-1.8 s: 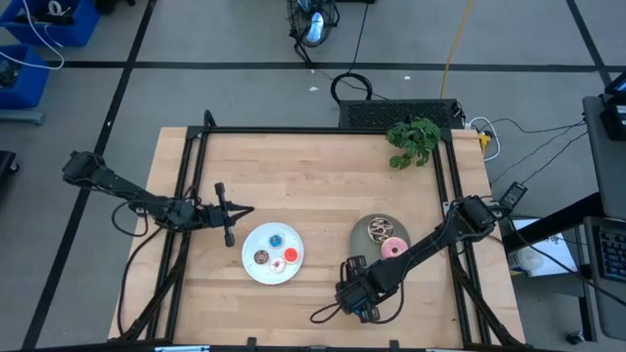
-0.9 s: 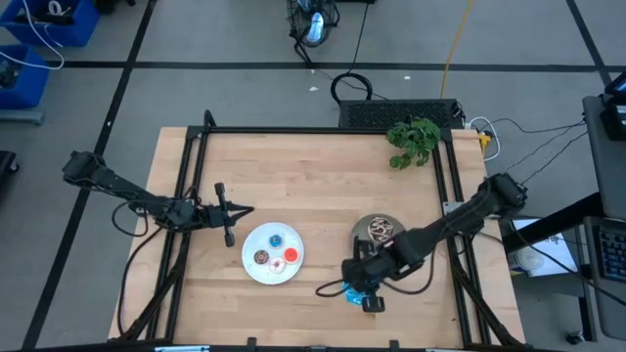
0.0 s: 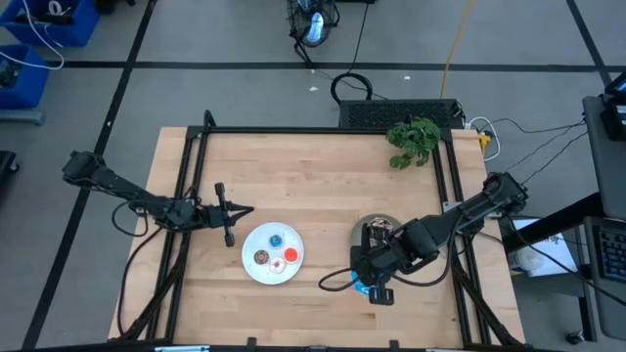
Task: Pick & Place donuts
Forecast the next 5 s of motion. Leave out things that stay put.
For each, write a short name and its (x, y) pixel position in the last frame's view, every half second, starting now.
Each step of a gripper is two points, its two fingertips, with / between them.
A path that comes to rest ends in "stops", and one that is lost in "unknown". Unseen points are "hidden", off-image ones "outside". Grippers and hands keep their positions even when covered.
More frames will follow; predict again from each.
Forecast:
large blue frosted donut: (365, 281) (366, 263) (367, 244) (366, 251) stops
robot's left gripper: (255, 209)/(255, 209) (255, 209)/(255, 209) (255, 209)/(256, 209) (256, 209)/(256, 210) (256, 209)/(256, 210) (256, 209)/(256, 210) (255, 209)/(256, 210) (256, 209)/(256, 210) (255, 217)/(255, 217) (253, 220)/(253, 220) (251, 221)/(251, 221)
robot's right gripper: (364, 272)/(364, 271) (367, 252)/(367, 251) (363, 240)/(363, 240) (359, 247)/(359, 246) (363, 245)/(363, 245) (363, 250)/(363, 241) (363, 250)/(363, 238) (364, 241)/(365, 228) (380, 228)/(380, 223) (389, 232)/(389, 231) (405, 227)/(405, 227)

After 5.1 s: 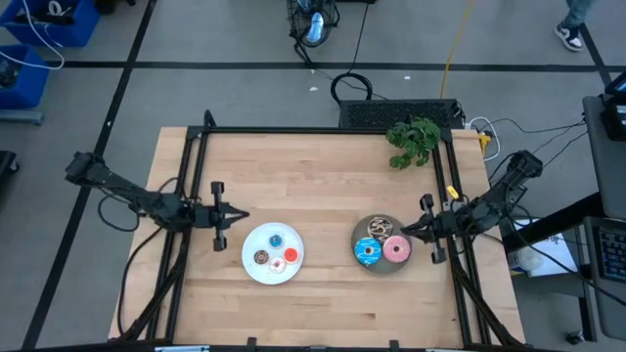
robot's left gripper: (251, 216)/(251, 217) (249, 190)/(249, 190) (248, 196)/(248, 197) (241, 205)/(241, 205) (244, 208)/(244, 208) (247, 204)/(247, 204) (247, 200)/(247, 201) stops
robot's right gripper: (405, 226)/(405, 226) (407, 213)/(407, 213) (402, 211)/(402, 211) (400, 207)/(400, 207) (393, 204)/(393, 204) stops

